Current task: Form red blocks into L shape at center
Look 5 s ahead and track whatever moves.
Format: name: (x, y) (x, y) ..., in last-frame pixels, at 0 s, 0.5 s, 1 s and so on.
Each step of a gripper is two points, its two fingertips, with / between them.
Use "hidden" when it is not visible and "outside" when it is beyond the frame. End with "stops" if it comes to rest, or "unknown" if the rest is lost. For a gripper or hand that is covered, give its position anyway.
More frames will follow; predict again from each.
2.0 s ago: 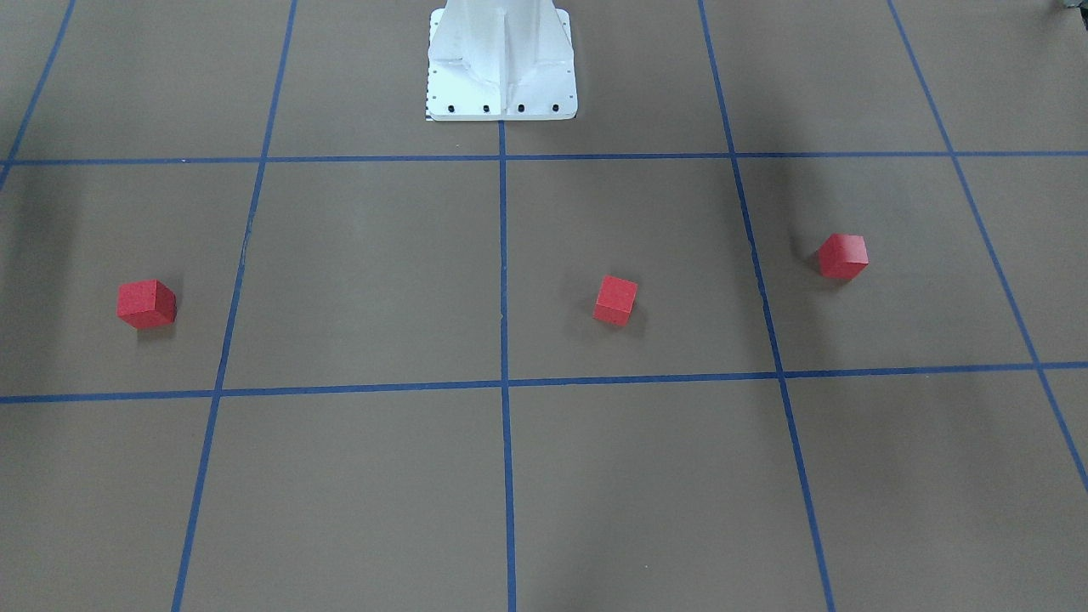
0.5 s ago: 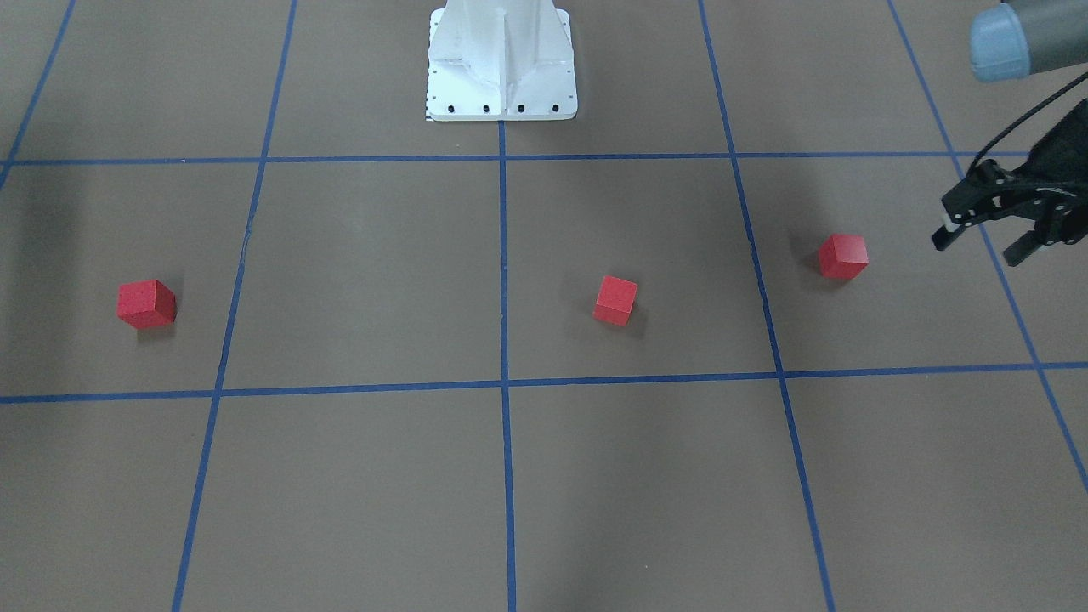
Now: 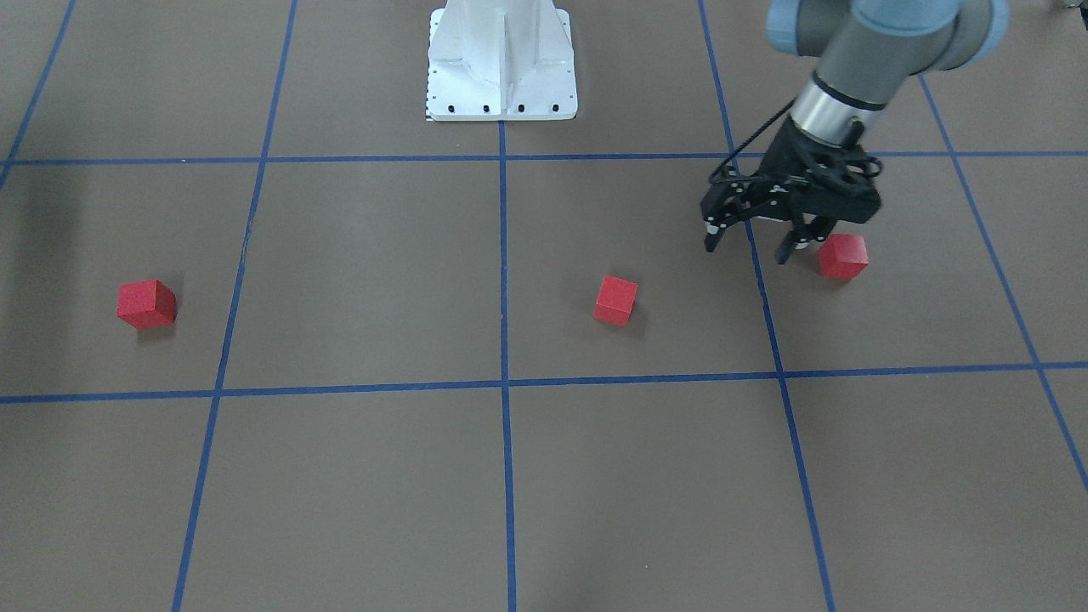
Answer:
red cube: (615, 301) (615, 301) (615, 301) (615, 301) (602, 300) (590, 299) (569, 306) (543, 317) (516, 329) (506, 333) (505, 332)
robot's left gripper: (778, 262)/(713, 250) (664, 273)/(603, 263) (646, 297)/(588, 289) (645, 302)/(588, 294) (631, 307)/(578, 299) (613, 307)/(579, 303) (552, 316)/(515, 316) (524, 335)/(487, 337) (525, 337)/(489, 339) (525, 334)/(486, 336) (540, 329)/(475, 331)

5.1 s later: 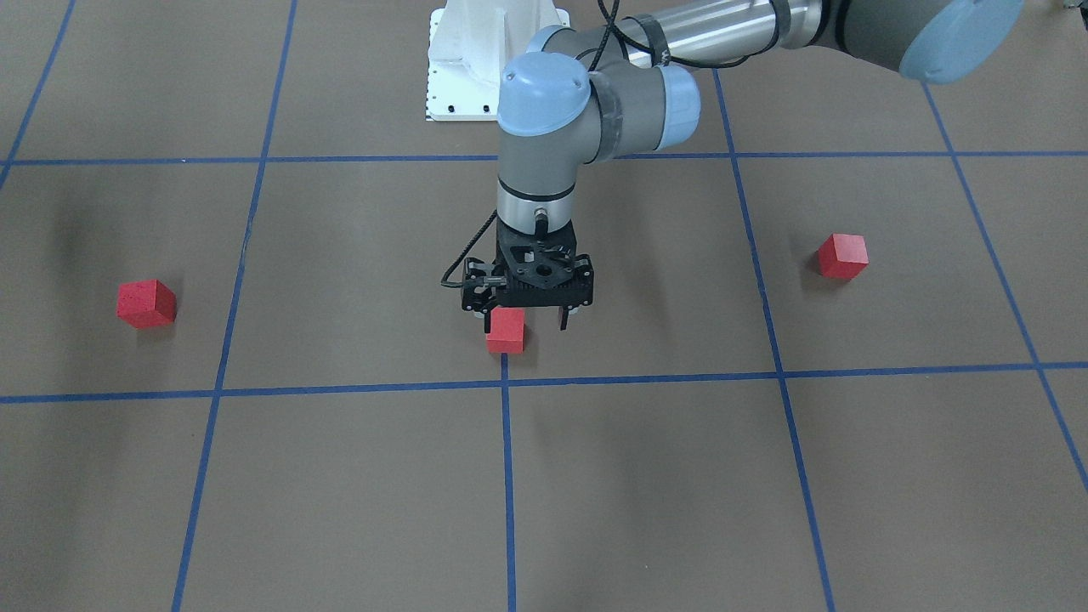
red cube: (146, 304) (146, 304) (146, 304) (147, 305) (148, 307) (224, 292) (336, 269) (448, 245) (471, 260) (493, 275) (508, 287)
robot's left gripper: (560, 327)/(492, 329) (684, 310)/(610, 311) (710, 310)/(637, 311) (717, 312)/(644, 313) (717, 312)/(645, 313) (735, 310)/(663, 311) (810, 309)/(737, 308) (884, 306)/(809, 303) (911, 308)/(836, 303) stops
robot's right gripper: outside (100, 281)/(26, 299) (143, 289)/(76, 305) (169, 288)/(106, 304) (169, 294)/(122, 303) (196, 284)/(158, 293) (319, 259)/(279, 270) (460, 230)/(424, 238) (529, 253)/(494, 257) (532, 272)/(497, 273) (525, 284)/(491, 283)

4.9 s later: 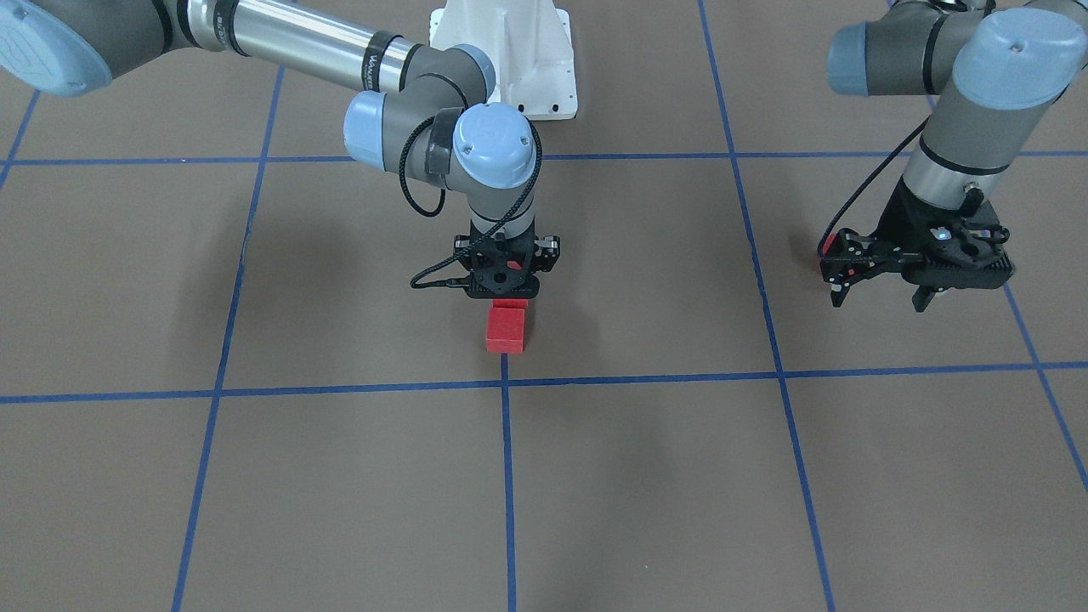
robot's left gripper: (913, 307)/(837, 303) (912, 307)/(837, 303) (912, 308)/(837, 303) (913, 308)/(838, 304) (915, 308)/(840, 303) (951, 296)/(880, 290) (951, 293)/(889, 290) (910, 284)/(854, 281) (884, 276)/(829, 271) (879, 269)/(826, 265) (868, 271)/(835, 268)
robot's right gripper: (527, 281)/(492, 281) (522, 288)/(488, 288) (521, 292)/(487, 292) (522, 295)/(485, 295) (535, 292)/(477, 292) (536, 283)/(475, 285) (498, 275)/(434, 278) (484, 279)/(419, 282) (476, 284)/(411, 287) stops

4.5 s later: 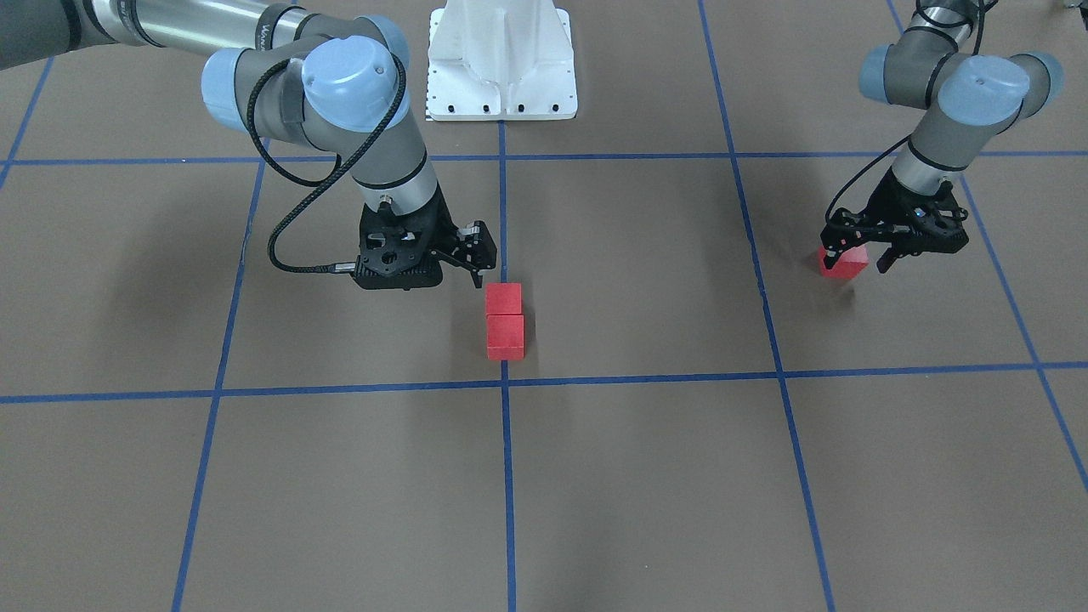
red cube: (841, 258) (835, 249) (828, 240) (820, 232) (764, 269) (708, 306) (640, 344) (612, 347) (594, 341) (578, 336) (563, 336)
robot's left gripper: (879, 270)/(826, 265) (868, 271)/(835, 268) (867, 257)/(834, 256) (845, 243)/(810, 248) (790, 283)/(768, 304) (735, 294)/(725, 324) (657, 335)/(654, 370) (628, 320)/(629, 356) (606, 316)/(609, 351) (592, 328)/(599, 362) (572, 319)/(577, 353)
robot's right gripper: (476, 285)/(410, 287) (472, 287)/(407, 289) (470, 288)/(405, 290) (461, 293)/(395, 296) (393, 320)/(324, 329) (371, 322)/(302, 334) (378, 313)/(309, 327) stops

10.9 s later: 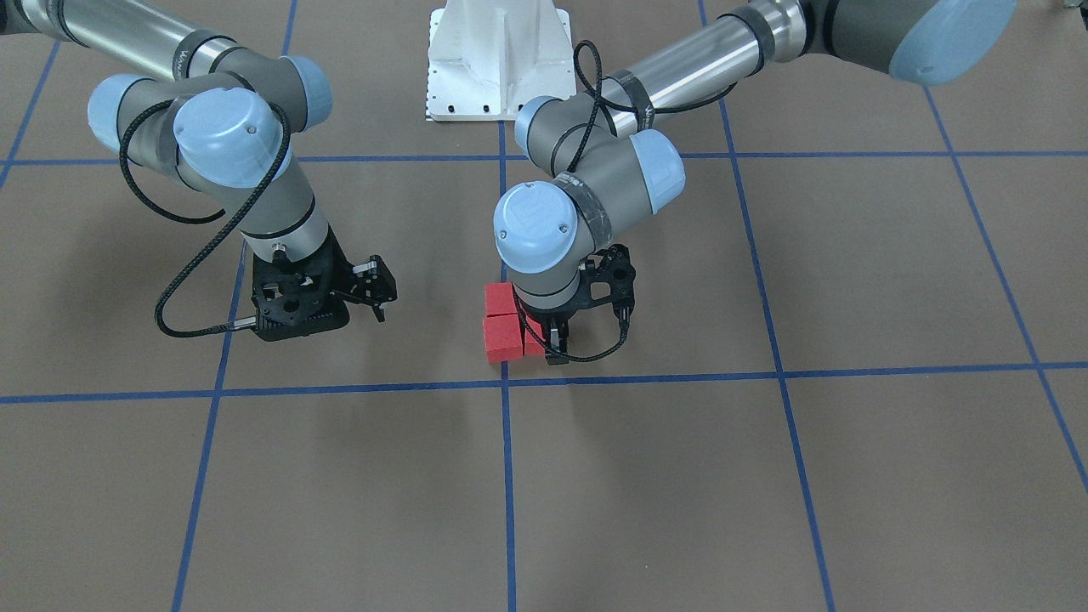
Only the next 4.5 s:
robot's left gripper: (556, 306)/(559, 351) (555, 298)/(559, 354) (555, 297)/(559, 354) (556, 302)/(559, 352) (556, 312)/(558, 345) (557, 313)/(559, 345) (554, 312)/(556, 344) (553, 310)/(556, 346) (555, 299)/(559, 356) (590, 324)/(588, 383)

